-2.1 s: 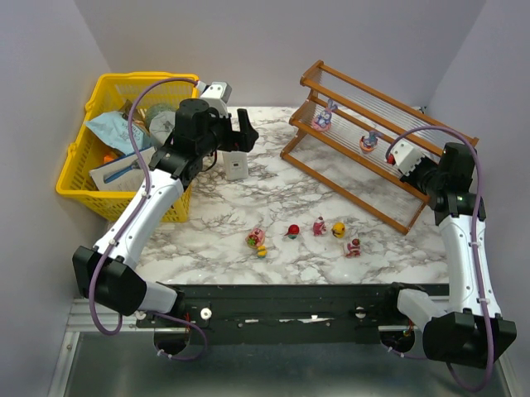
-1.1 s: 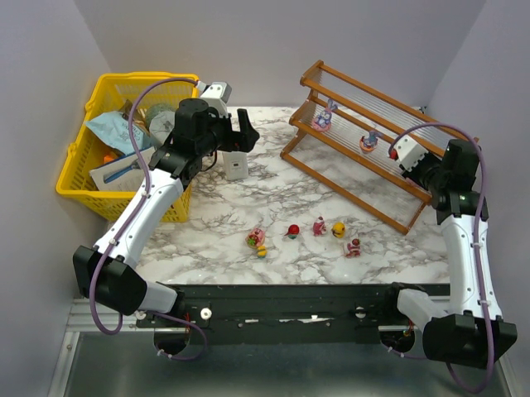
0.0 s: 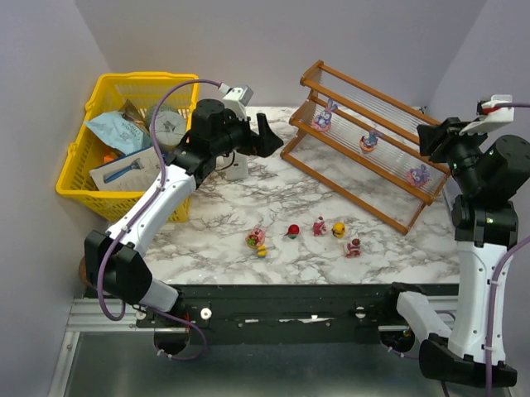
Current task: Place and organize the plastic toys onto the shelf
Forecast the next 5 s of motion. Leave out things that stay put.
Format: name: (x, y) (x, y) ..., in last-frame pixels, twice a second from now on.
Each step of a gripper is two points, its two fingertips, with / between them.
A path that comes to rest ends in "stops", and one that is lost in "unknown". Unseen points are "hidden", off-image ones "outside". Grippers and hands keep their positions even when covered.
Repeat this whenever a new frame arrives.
robot's left gripper: (259, 136)/(282, 141) (247, 155)/(270, 159) (233, 160)/(259, 161) (232, 162)/(258, 163) (232, 162)/(258, 163) (234, 164)/(259, 166) (234, 164)/(259, 166) (234, 165)/(260, 167) (260, 185)/(285, 187) (300, 205)/(326, 206) (305, 217)/(330, 219)
robot's right gripper: (420, 125)/(434, 125) (348, 170)/(369, 169) (306, 221)/(321, 217) (307, 227)/(325, 220) (310, 223)/(325, 218) (313, 221)/(320, 219) (315, 214)/(323, 216) (311, 210)/(327, 216) (318, 192)/(336, 199) (347, 198)/(369, 208) (359, 200)/(382, 210)

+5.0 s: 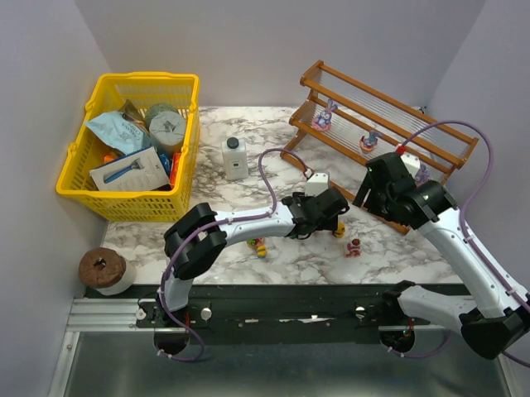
robot's left gripper: (305, 218)/(329, 220) (307, 219)/(326, 220) (310, 219)/(324, 220) (312, 215)/(323, 217) (320, 206)/(330, 209) (335, 183)/(344, 187) (340, 177)/(349, 183) (344, 175)/(352, 182) stops
robot's right gripper: (359, 200)/(382, 210) (361, 200)/(385, 209) (364, 201)/(387, 210) (365, 202)/(387, 211) (368, 198)/(391, 208) (372, 196)/(395, 206) stops

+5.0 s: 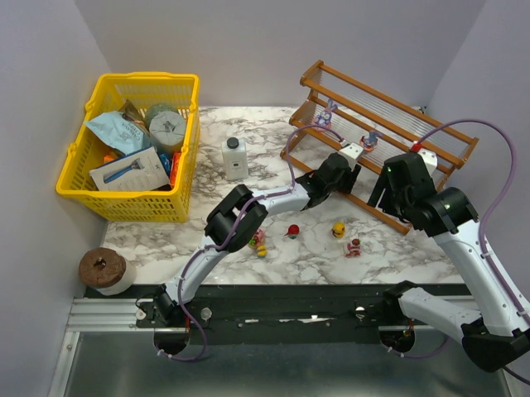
round pink strawberry toy: (255, 238) (255, 238) (255, 238) (255, 238) (255, 238) (255, 238) (255, 238) hidden (256, 237) (263, 222) (287, 184)
robot's left gripper: (342, 173)/(354, 179) (340, 172)/(354, 180) (336, 177)/(350, 186) (337, 179)/(347, 185) (331, 174)/(346, 183) (278, 183)/(305, 190) (236, 229)/(261, 231) (244, 234)/(262, 236) (249, 235)/(258, 237) (255, 223)/(263, 225) (285, 175)/(293, 177)
robot's right gripper: (375, 198)/(398, 206) (374, 198)/(398, 207) (374, 199)/(398, 207) (374, 199)/(397, 208) (371, 199)/(394, 208) (344, 192)/(367, 198) (331, 195)/(352, 199) (331, 195)/(353, 198) (333, 195)/(355, 198) (336, 193)/(358, 197) (345, 188)/(368, 193)

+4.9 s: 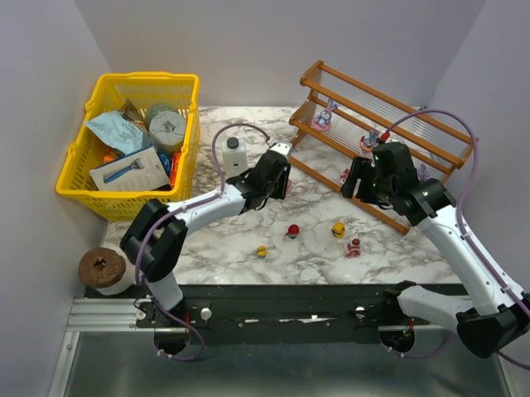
round pink strawberry toy: (283, 188) (303, 168) (309, 157) (307, 153) (308, 154) hidden hidden (308, 154) stops
robot's left gripper: (277, 185)/(286, 188) (302, 158)/(309, 161) (301, 153)/(309, 156) (300, 153)/(308, 155) (302, 152)/(309, 154) (300, 151)/(311, 155) (296, 151)/(314, 156) (290, 152)/(309, 157) (291, 174)/(311, 180) (286, 177)/(305, 184) (283, 177)/(302, 184)
robot's right gripper: (343, 189)/(366, 193) (352, 186)/(375, 192) (355, 187)/(378, 193) (356, 188)/(379, 195) (356, 189)/(379, 195) (358, 189)/(381, 195) (358, 189)/(382, 196) (352, 205)/(377, 211) (347, 235)/(368, 242) (345, 239)/(361, 245) (353, 239)/(358, 241)

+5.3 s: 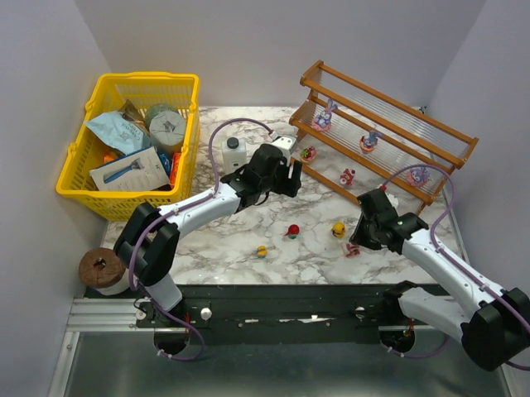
pink and white cake toy: (353, 247) (362, 236) (372, 221) (379, 215) hidden hidden hidden hidden hidden hidden hidden
robot's left gripper: (281, 177)/(300, 185) (278, 175)/(298, 182) (272, 179)/(292, 186) (268, 184)/(288, 191) (266, 185)/(287, 193) stops
robot's right gripper: (354, 239)/(359, 242) (365, 228)/(370, 231) (376, 212)/(380, 216) (387, 208)/(390, 213) (394, 208)/(396, 213) (397, 201)/(399, 206) (393, 201)/(395, 206) (393, 201)/(395, 206) (393, 202)/(396, 209) (395, 196)/(400, 209) (385, 193)/(397, 211)

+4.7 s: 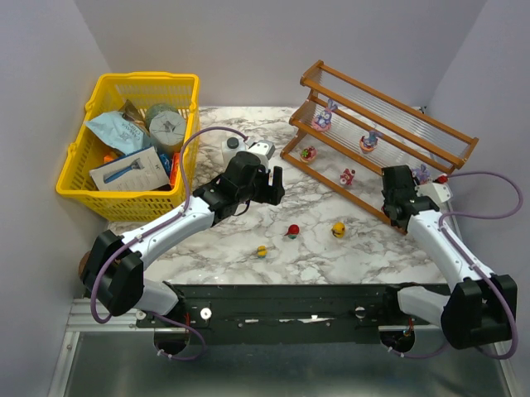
round-headed yellow toy: (338, 230) (338, 230) (338, 230) (338, 230) hidden hidden hidden hidden hidden (446, 141) (440, 139)
robot's right gripper: (395, 195)/(402, 209) (373, 194)/(390, 210) (333, 218)/(354, 229) (332, 226)/(350, 235) (334, 226)/(346, 231) (334, 225)/(344, 229) (337, 201)/(348, 206) (388, 158)/(400, 163) (430, 140)/(443, 146) (443, 133)/(455, 140) (437, 131)/(449, 137)

